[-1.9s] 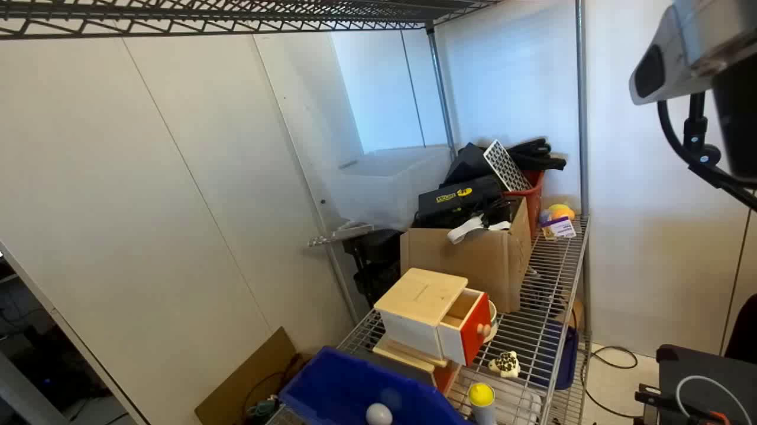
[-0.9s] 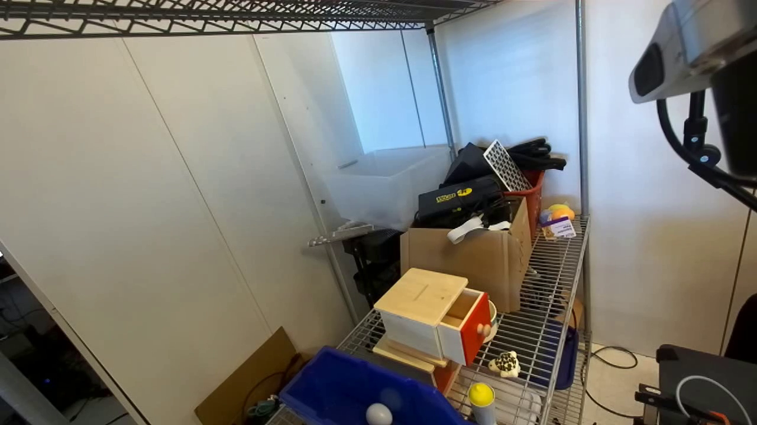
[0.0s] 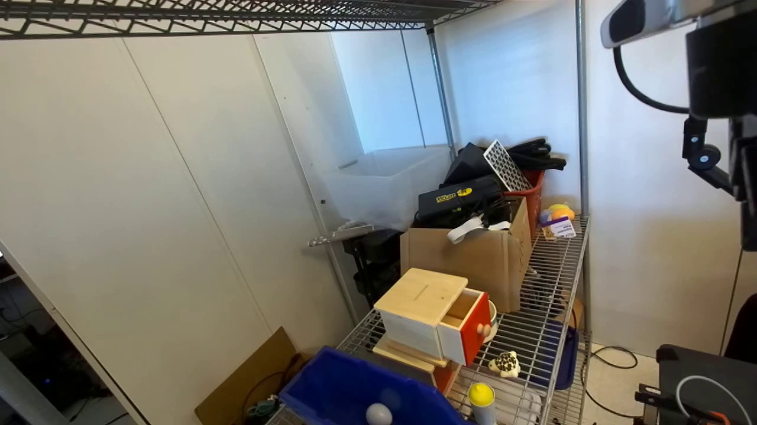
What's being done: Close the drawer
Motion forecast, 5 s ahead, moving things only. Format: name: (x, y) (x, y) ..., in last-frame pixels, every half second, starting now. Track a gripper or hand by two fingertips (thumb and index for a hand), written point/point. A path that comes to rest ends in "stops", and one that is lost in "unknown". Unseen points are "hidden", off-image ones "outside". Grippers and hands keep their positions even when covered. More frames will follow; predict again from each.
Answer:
gripper: outside (698, 210)/(727, 255) (648, 187)/(623, 209) (618, 184)/(577, 193) (630, 195)/(593, 205) (630, 195)/(593, 204) (630, 195)/(593, 204) (613, 171)/(578, 178) (614, 173)/(579, 181) (618, 186)/(583, 196) (592, 191)/(563, 206)

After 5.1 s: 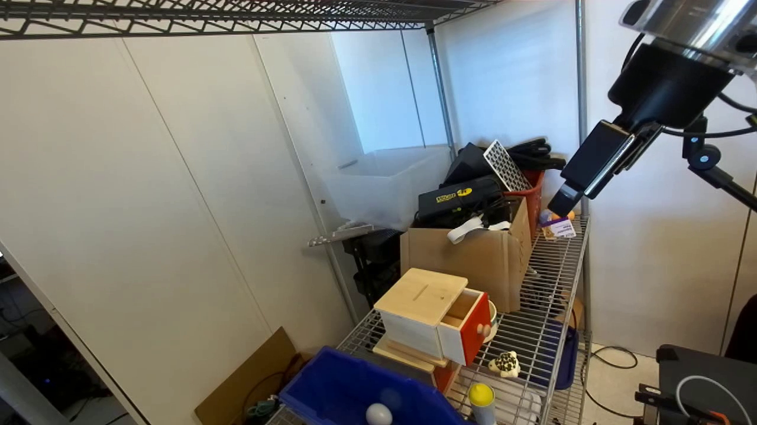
red-fronted wooden drawer: (451, 321) (451, 321) (451, 321) (299, 327) (451, 321) stops
gripper: (585, 194)/(557, 212) (573, 221)/(549, 244) (577, 247)/(555, 274) (586, 270)/(565, 299) (590, 278)/(569, 308) (590, 278)/(569, 309) (585, 279)/(559, 305) (568, 287)/(540, 312) (562, 299)/(532, 324) (549, 301)/(522, 328) (541, 301)/(516, 331)

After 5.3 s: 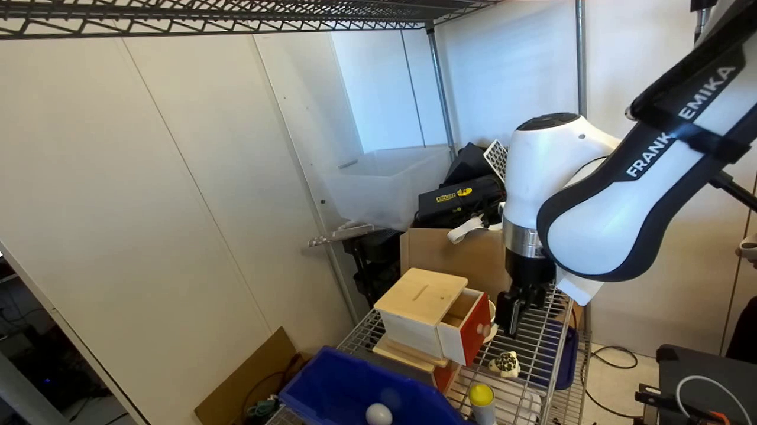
operator's hand: (752, 246)/(739, 253) (748, 247)/(732, 255) (744, 249)/(726, 257) (741, 249)/(723, 256) (739, 248)/(721, 256) (736, 249)/(718, 256) (735, 251)/(716, 259) (733, 253)/(713, 262) (731, 253)/(711, 263) (727, 251)/(708, 261) (725, 250)/(706, 260)
gripper: (537, 305)/(512, 334) (528, 306)/(502, 335) (522, 307)/(495, 335) (518, 308)/(490, 335) (511, 304)/(484, 331) (504, 304)/(477, 331) (504, 306)/(476, 333) (504, 311)/(476, 339) (501, 316)/(473, 343) (499, 314)/(471, 340) (496, 310)/(468, 335)

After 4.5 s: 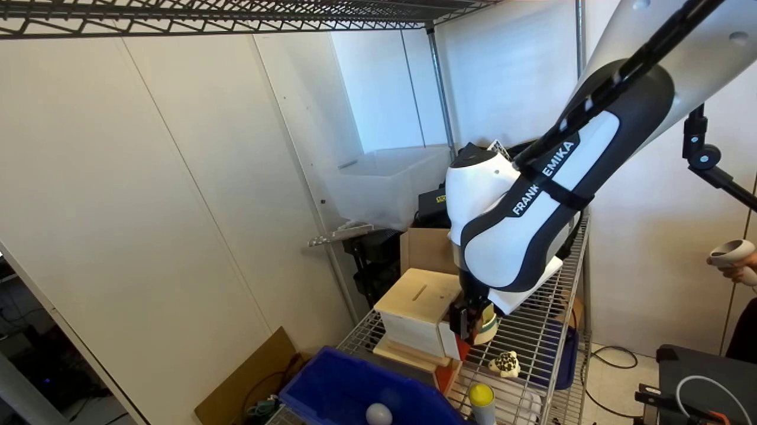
operator's hand: (727, 251)/(708, 261) (725, 250)/(707, 260) (727, 248)/(707, 257) (728, 248)/(708, 258) (727, 248)/(706, 259) (721, 245)/(700, 255) (721, 248)/(701, 258) (720, 249)/(700, 258) (718, 248)/(698, 257) (716, 246)/(696, 252) (714, 242)/(694, 248)
gripper: (499, 315)/(471, 340) (496, 311)/(468, 336) (496, 308)/(468, 333) (492, 307)/(464, 332) (487, 315)/(465, 345) (487, 311)/(468, 341) (483, 303)/(464, 332) (485, 301)/(464, 330) (488, 299)/(464, 325) (487, 298)/(460, 323) (487, 294)/(457, 317)

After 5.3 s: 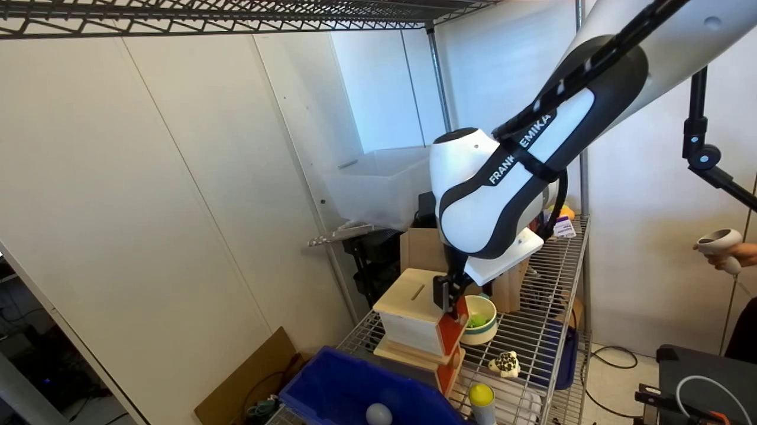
operator's hand: (714, 241)/(694, 247) (722, 241)/(703, 247) (735, 242)/(717, 249) (743, 239)/(728, 245) (742, 239)/(726, 246) (734, 242)/(715, 248) (732, 246)/(713, 252) stops
gripper: (487, 294)/(456, 315) (486, 293)/(454, 314) (484, 296)/(452, 317) (492, 305)/(459, 327) (497, 305)/(463, 327) (498, 300)/(465, 321) (498, 300)/(465, 321) (478, 296)/(447, 317) (474, 303)/(445, 325) (480, 308)/(450, 330) (482, 306)/(452, 327)

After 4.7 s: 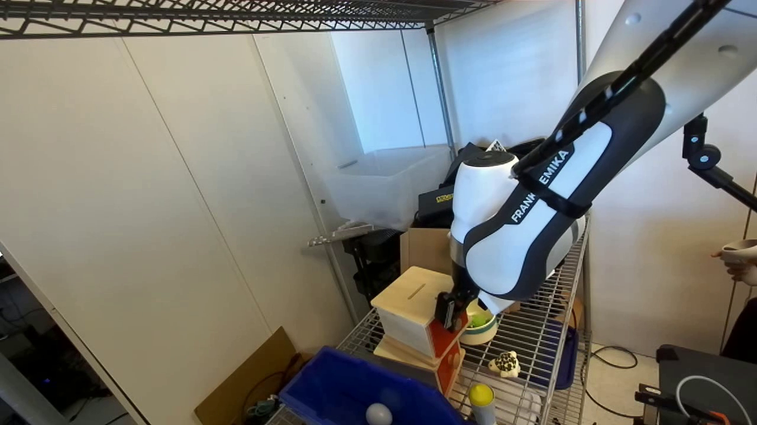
gripper: (482, 307)/(452, 329) (482, 303)/(452, 323) (484, 298)/(453, 317) (483, 297)/(452, 315) (484, 302)/(452, 321) (496, 311)/(464, 333) (527, 314)/(493, 341) (555, 303)/(522, 334) stops

